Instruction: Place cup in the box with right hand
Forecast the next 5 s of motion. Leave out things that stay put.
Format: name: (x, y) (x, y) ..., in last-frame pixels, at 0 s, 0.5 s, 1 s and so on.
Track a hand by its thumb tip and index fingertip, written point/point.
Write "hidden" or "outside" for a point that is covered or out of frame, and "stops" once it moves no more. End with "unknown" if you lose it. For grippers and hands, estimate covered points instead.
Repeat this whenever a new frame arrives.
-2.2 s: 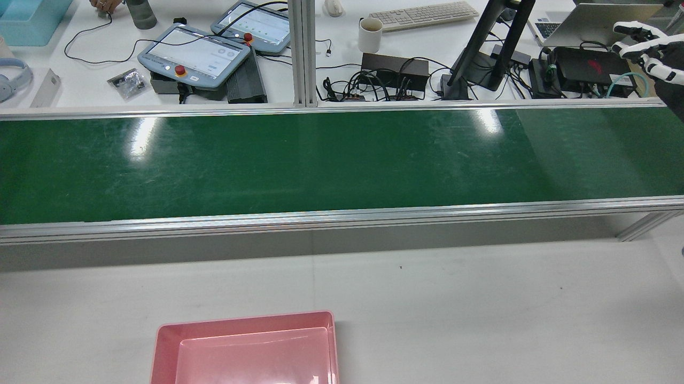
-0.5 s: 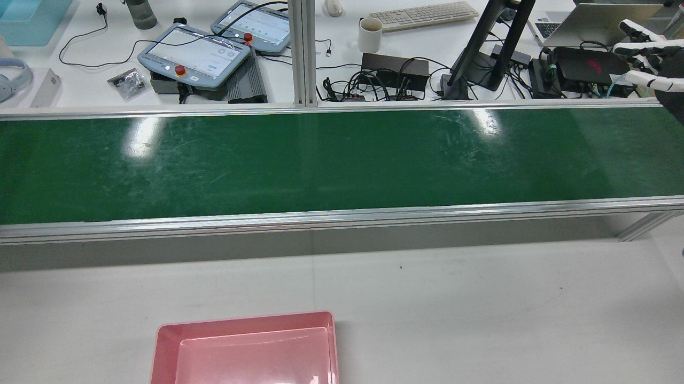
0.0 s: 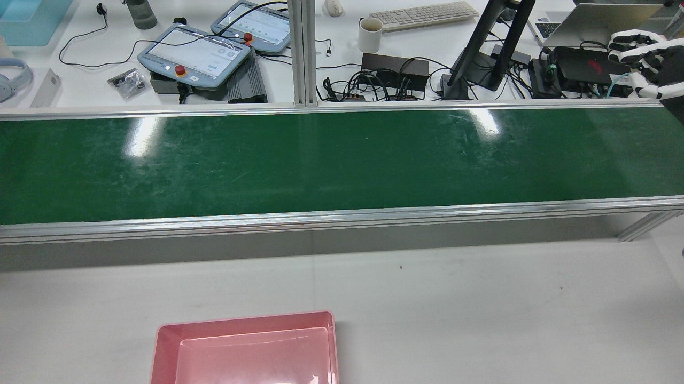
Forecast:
light blue plastic cup: hidden hidden (0, 148) (6, 146) (24, 145) (45, 144) (67, 144) (90, 143) (112, 143) (135, 142) (158, 141)
right robot hand: (632, 75)/(610, 39) (633, 70)/(616, 59) (612, 79)/(605, 53) (607, 93)/(581, 49) (600, 99)/(558, 60) (583, 100)/(547, 52) (581, 96)/(551, 49) (581, 92)/(556, 48) (580, 90)/(560, 46) (574, 95)/(558, 43) (565, 102)/(548, 50)

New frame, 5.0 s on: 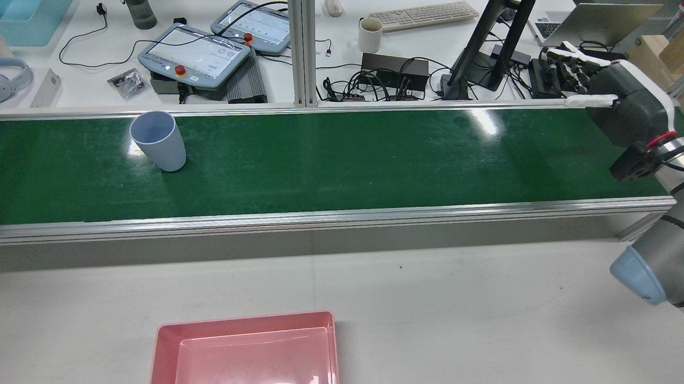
light blue plastic cup: (158, 141) (182, 140) (205, 140) (226, 139) (249, 138) (272, 138) (294, 137) (315, 136) (336, 135) (357, 134) (379, 134)
right robot hand: (565, 102)/(548, 50) (556, 113)/(542, 56) (554, 113)/(541, 57) (554, 110)/(542, 55) (557, 105)/(547, 47) (559, 100)/(552, 39) (559, 103)/(548, 45) (560, 105)/(543, 54) (540, 113)/(524, 67) (510, 126)/(499, 83) (500, 128)/(489, 88)

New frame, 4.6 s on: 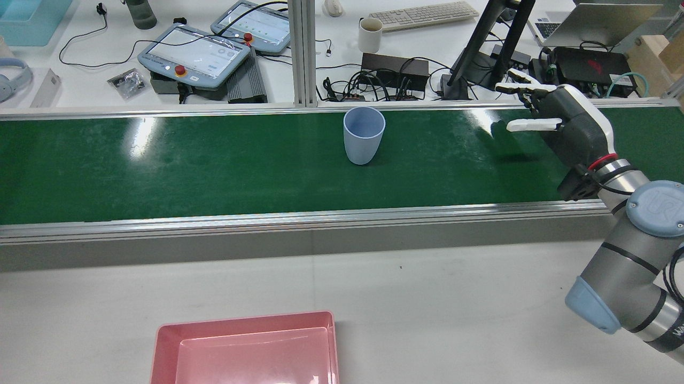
light blue plastic cup: (363, 134) (384, 134) (405, 133) (425, 133) (445, 132) (464, 132) (482, 132) (489, 130) (491, 127) (495, 107) (432, 166)
right robot hand: (508, 127)/(496, 86) (497, 128)/(487, 89) (490, 130)/(483, 93) (486, 132)/(481, 89) (481, 134)/(479, 85) (479, 138)/(477, 84) (476, 143)/(473, 88) (474, 136)/(468, 93) (476, 124)/(464, 99) (494, 79)/(469, 56) (421, 144)/(393, 111)

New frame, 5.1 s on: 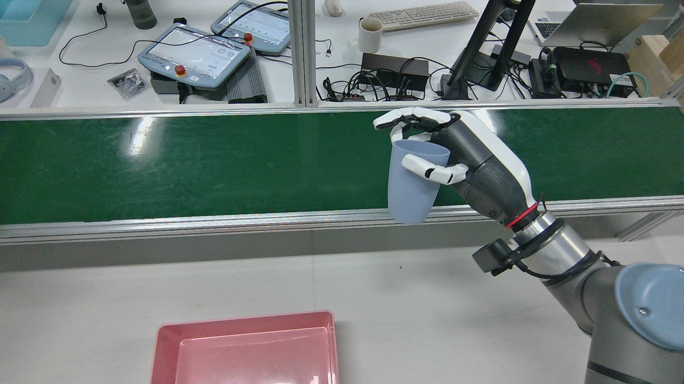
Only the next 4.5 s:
light blue plastic cup: (416, 181) (356, 246) (343, 269) (323, 312) (308, 336) (312, 350) (218, 363) (206, 378) (205, 383) (206, 372)
right robot hand: (403, 160)/(374, 125) (331, 246)/(309, 214) (317, 290)/(291, 238) (297, 338)/(270, 279) (288, 366)/(248, 294) (314, 382)/(237, 303) (313, 383)/(239, 286) (366, 239)/(332, 136) (491, 116)/(480, 63) (583, 73)/(589, 22)

